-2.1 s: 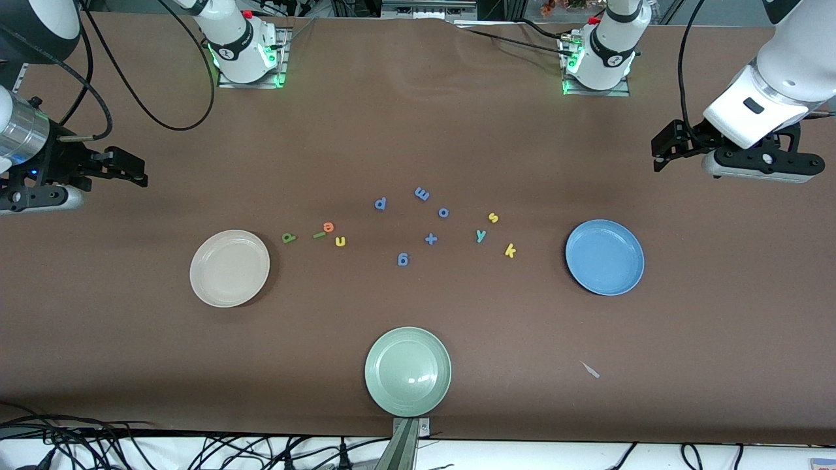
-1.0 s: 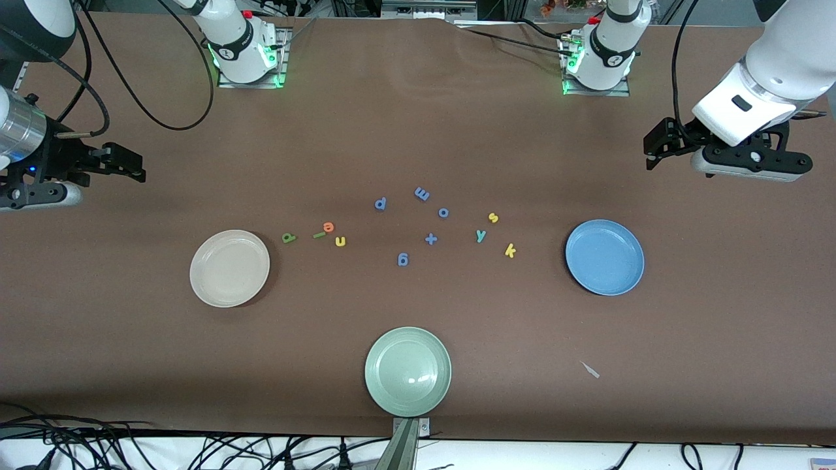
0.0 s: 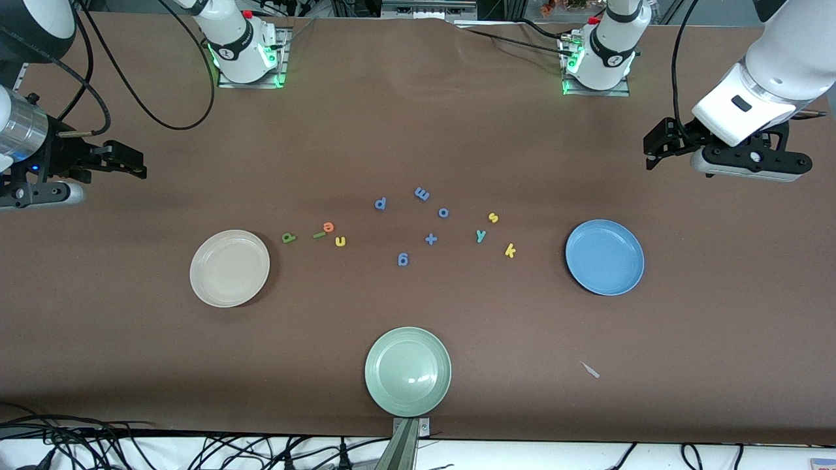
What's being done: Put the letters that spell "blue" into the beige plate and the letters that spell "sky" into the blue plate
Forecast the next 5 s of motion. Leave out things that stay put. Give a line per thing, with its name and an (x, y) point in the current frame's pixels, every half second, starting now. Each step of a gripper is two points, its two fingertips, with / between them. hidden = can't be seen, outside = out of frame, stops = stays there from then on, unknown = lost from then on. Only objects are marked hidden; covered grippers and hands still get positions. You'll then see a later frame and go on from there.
robot's left gripper: (649, 165)/(703, 172) (649, 165)/(703, 171) (647, 165)/(700, 172) (610, 189)/(657, 198) (539, 220)/(577, 236) (492, 231)/(522, 252) (494, 237)/(521, 257) (501, 245)/(515, 256) (513, 247)/(521, 252) (570, 249)/(578, 254) (586, 246)/(596, 253)
robot's right gripper: (94, 179)/(144, 175) (96, 178)/(146, 174) (122, 186)/(168, 180) (174, 214)/(218, 211) (227, 240)/(267, 240) (250, 253)/(285, 260) (259, 249)/(291, 261) (275, 237)/(303, 253) (276, 232)/(303, 248) (280, 233)/(301, 246) (287, 237)/(295, 243)

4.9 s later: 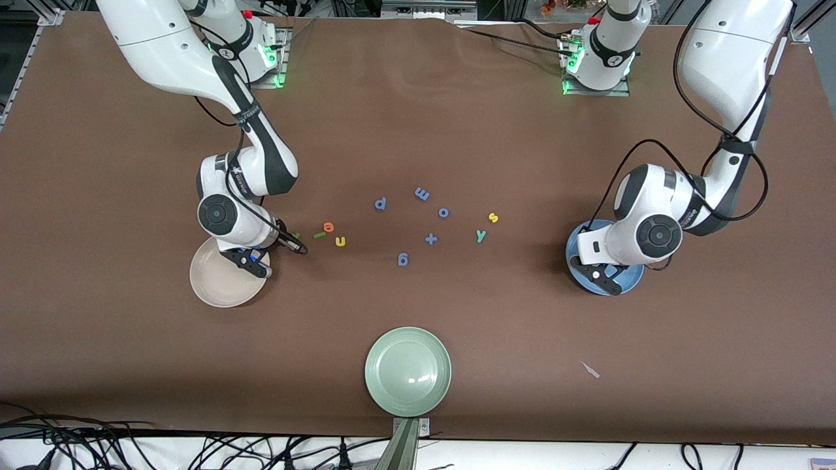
teal letter y: (481, 236) (481, 236) hidden hidden hidden hidden hidden hidden hidden (601, 252) (601, 252)
robot's left gripper: (588, 247)/(596, 253) (560, 239)/(587, 261) (504, 220)/(532, 243) (461, 219)/(490, 236) (468, 229)/(487, 240) (482, 234)/(490, 238) (548, 249)/(557, 255) (598, 246)/(606, 253) (570, 231)/(594, 257) (511, 214)/(544, 227) (489, 221)/(522, 214)
robot's right gripper: (286, 237)/(295, 243) (282, 234)/(290, 239) (232, 238)/(242, 242) (233, 238)/(251, 245) (292, 231)/(307, 240) (312, 227)/(327, 237) (313, 229)/(327, 238) (318, 235)/(321, 236) (266, 238)/(269, 240) (237, 240)/(253, 245) (274, 231)/(291, 239)

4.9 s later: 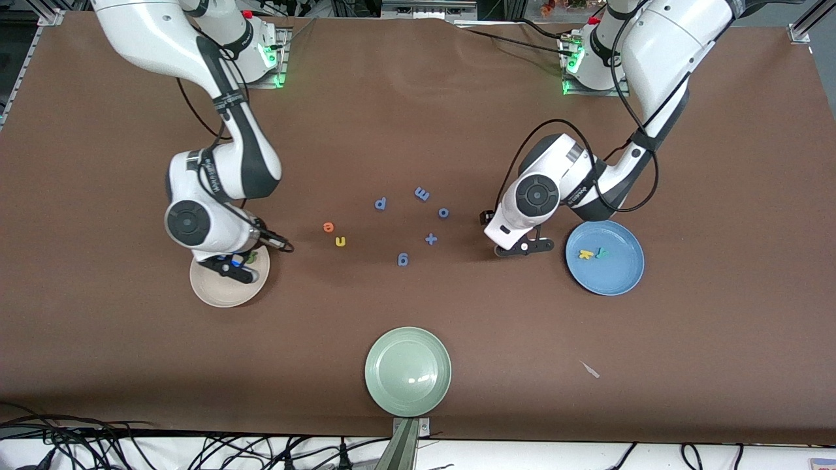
orange letter e: (328, 227) (328, 227) hidden hidden hidden hidden hidden (243, 251) stops
robot's left gripper: (491, 220)/(526, 215) (477, 224)/(504, 207) (477, 218)/(494, 205) (486, 218)/(492, 213) (498, 223)/(503, 218) (544, 233)/(552, 230) (595, 248)/(603, 248) (591, 256)/(622, 255) (601, 236)/(644, 237) (648, 184)/(700, 190) (667, 172)/(720, 175)
robot's right gripper: (264, 233)/(282, 240) (314, 226)/(329, 234) (318, 225)/(333, 234) (323, 225)/(337, 233) (320, 228)/(328, 233) (248, 241)/(258, 244) (223, 242)/(247, 247) (282, 236)/(304, 244) (325, 236)/(345, 247) (329, 238)/(346, 248) (336, 239)/(346, 244)

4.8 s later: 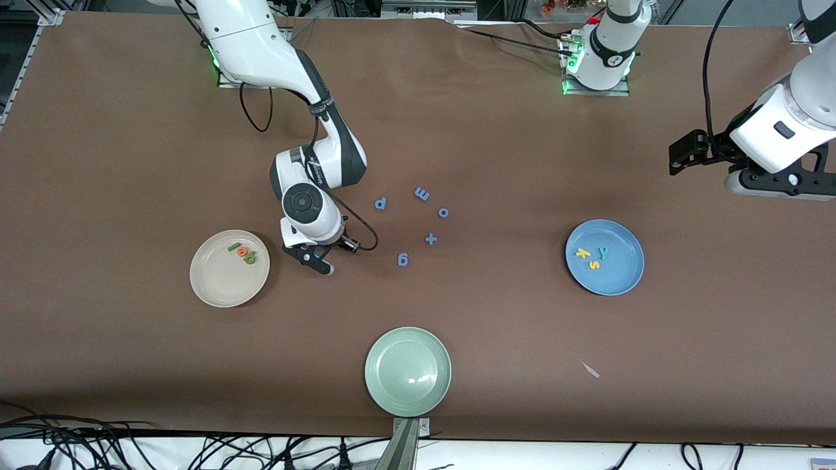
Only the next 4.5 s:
robot's right gripper: (334, 238)/(348, 246) (325, 237)/(334, 242) (244, 244)/(256, 246) (220, 244)/(241, 247) (202, 230)/(232, 233) (160, 203)/(204, 206) (116, 170)/(166, 173) (77, 147)/(131, 147) (77, 123)/(129, 123) (75, 124)/(128, 125)

